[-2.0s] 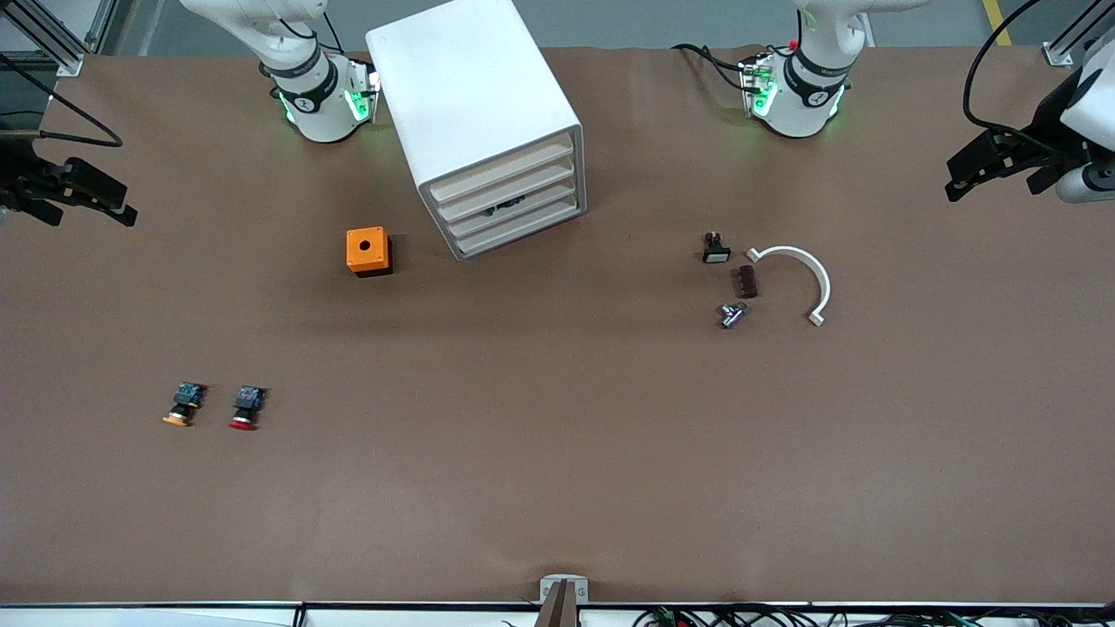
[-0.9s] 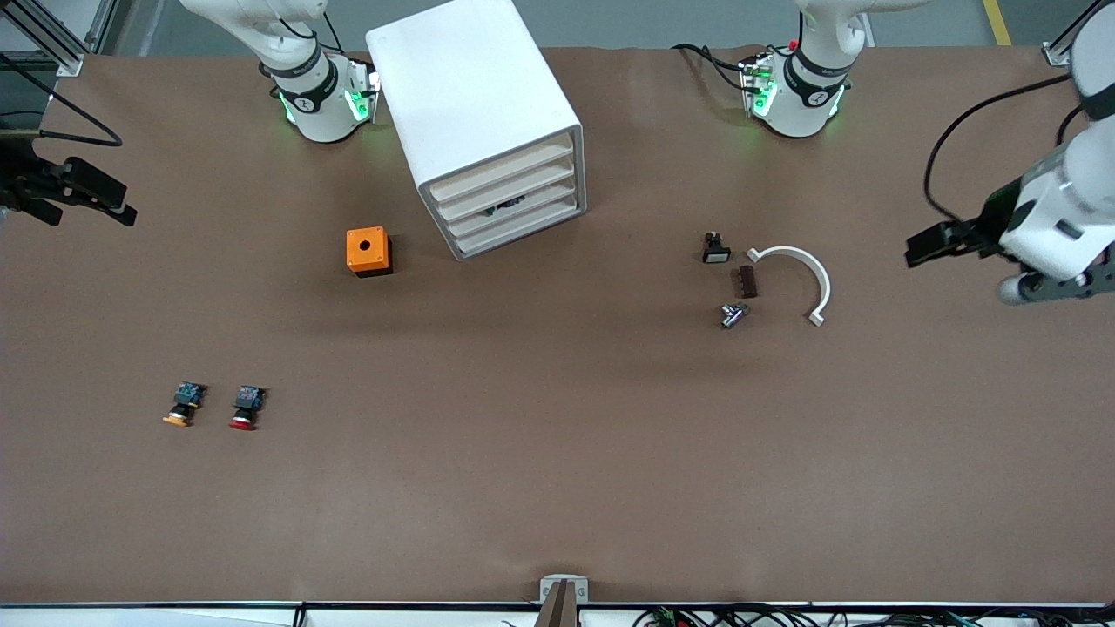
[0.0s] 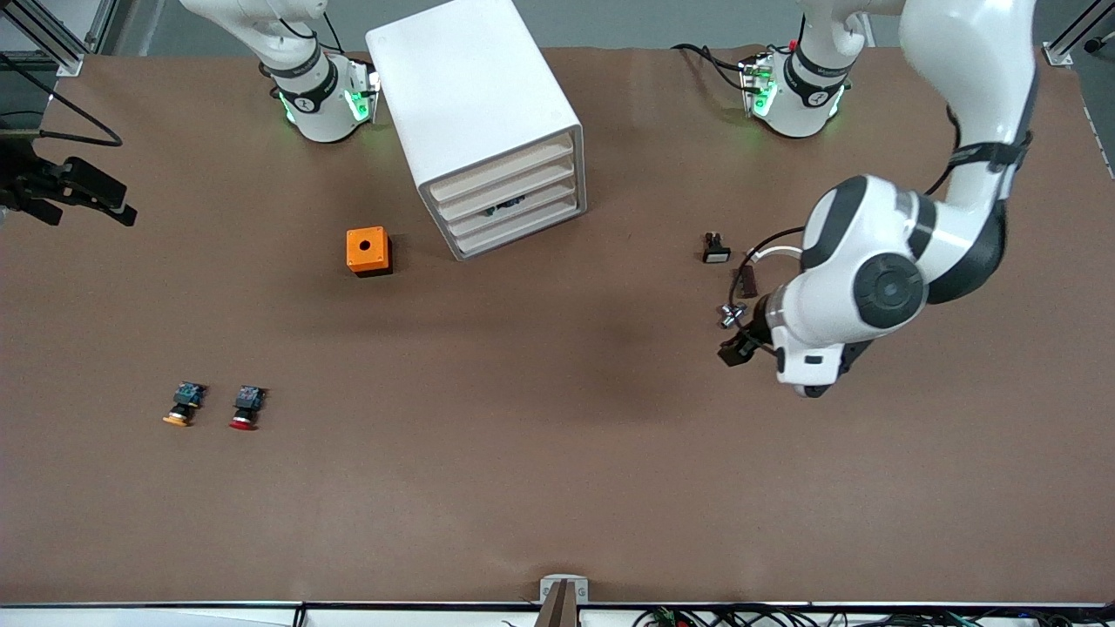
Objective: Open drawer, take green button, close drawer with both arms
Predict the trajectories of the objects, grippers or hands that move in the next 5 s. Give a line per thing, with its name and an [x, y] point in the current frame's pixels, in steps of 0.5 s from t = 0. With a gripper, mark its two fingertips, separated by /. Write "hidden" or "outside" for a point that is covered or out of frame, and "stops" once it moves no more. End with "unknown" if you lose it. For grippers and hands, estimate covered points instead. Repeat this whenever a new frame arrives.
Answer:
green push button: [505, 206] [505, 206] [505, 206] [505, 206] [506, 207] [506, 209] [509, 214] [530, 254] [540, 275] stops
white drawer: [495, 179] [495, 179] [495, 179] [495, 179] [495, 181] [496, 182] [498, 186] [517, 224] [526, 244] stops
robot's left gripper: [729, 347]/[767, 310] [657, 340]/[674, 294] [590, 297]/[592, 252] [550, 254]/[541, 225] [539, 217]/[532, 199] [536, 204]/[530, 189] [539, 211]/[537, 206] [567, 261]/[567, 256] [586, 304]/[583, 278] [657, 379]/[649, 333] [753, 417]/[750, 361]
robot's right gripper: [63, 219]/[132, 220] [63, 219]/[132, 220] [63, 219]/[132, 220] [63, 219]/[132, 220] [63, 219]/[132, 220] [63, 219]/[132, 220] [62, 219]/[131, 220] [50, 218]/[122, 221] [65, 233]/[135, 235] [83, 269]/[149, 277] [218, 268]/[270, 295]

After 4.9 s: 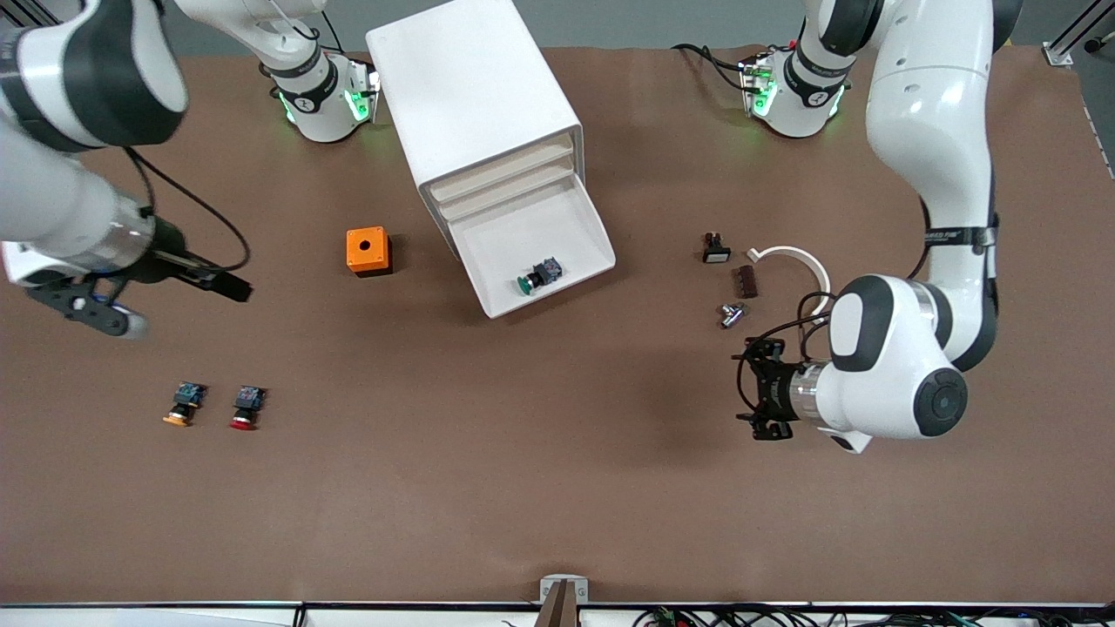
green push button: [540, 275] [540, 275] [540, 275] [540, 275] [540, 275] [540, 275] [540, 275] [540, 275] [515, 286] [426, 336] [321, 404]
white drawer: [526, 244] [526, 244] [526, 244] [526, 244] [526, 244] [526, 244] [526, 244] [526, 244] [526, 244] [522, 235] [508, 204]
robot's left gripper: [740, 414]/[735, 360] [790, 406]/[807, 349] [799, 354]/[840, 310] [783, 314]/[844, 290] [700, 315]/[758, 303] [636, 326]/[687, 314] [611, 324]/[657, 310] [588, 322]/[631, 307] [573, 313]/[615, 297] [554, 298]/[593, 277] [525, 268]/[563, 245]
robot's right gripper: [190, 269]/[244, 293] [364, 249]/[405, 288] [482, 243]/[512, 284] [516, 248]/[544, 285] [527, 254]/[555, 290] [527, 254]/[554, 290] [535, 256]/[558, 286] [541, 267]/[553, 282] [522, 275]/[537, 289] [404, 321]/[426, 331] [309, 385]/[331, 389]

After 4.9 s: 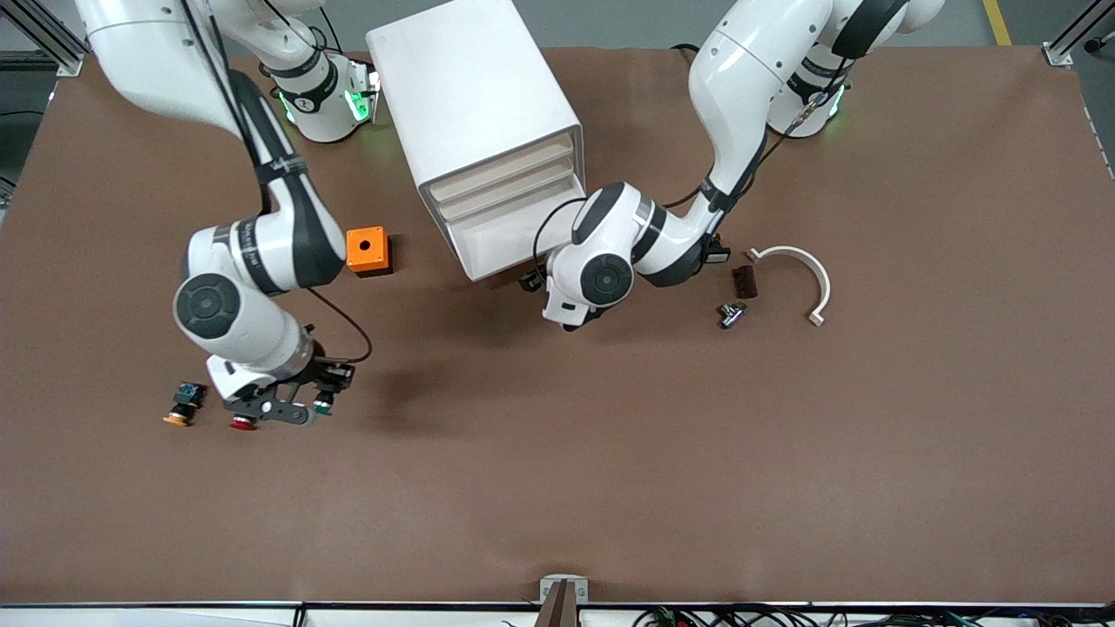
green push button: [324, 401] [310, 418] [296, 421] [302, 417] [309, 413] [315, 409] stops
white drawer: [510, 209] [496, 182] stops
robot's left gripper: [529, 273]/[567, 250] [509, 246]/[545, 221] [505, 243]/[538, 214] [605, 364]/[634, 324] [753, 393]/[788, 349] [888, 326]/[937, 290] [966, 247]/[1024, 225] [959, 193]/[1029, 180] [955, 188]/[1027, 176] [945, 186]/[1017, 175] [945, 170]/[1017, 160]
robot's right gripper: [321, 378]/[343, 383] [304, 400]/[325, 403] [291, 406]/[311, 409] [290, 405]/[310, 408] [298, 402]/[318, 405] [309, 395]/[328, 397] [286, 398]/[332, 400] [245, 387]/[297, 387] [150, 342]/[212, 340] [89, 281]/[157, 280] [69, 276]/[135, 277]

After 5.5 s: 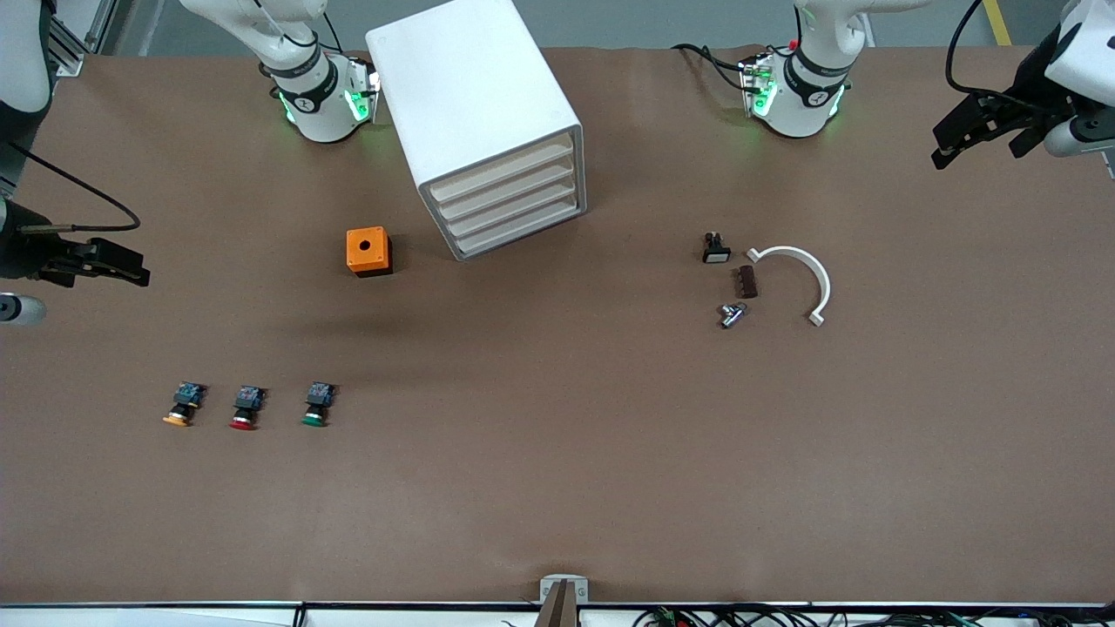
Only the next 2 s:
robot's right gripper: [76, 280]/[145, 279] [83, 261]/[151, 259] [77, 243]/[147, 241] [61, 220]/[130, 220] [70, 211]/[138, 211]

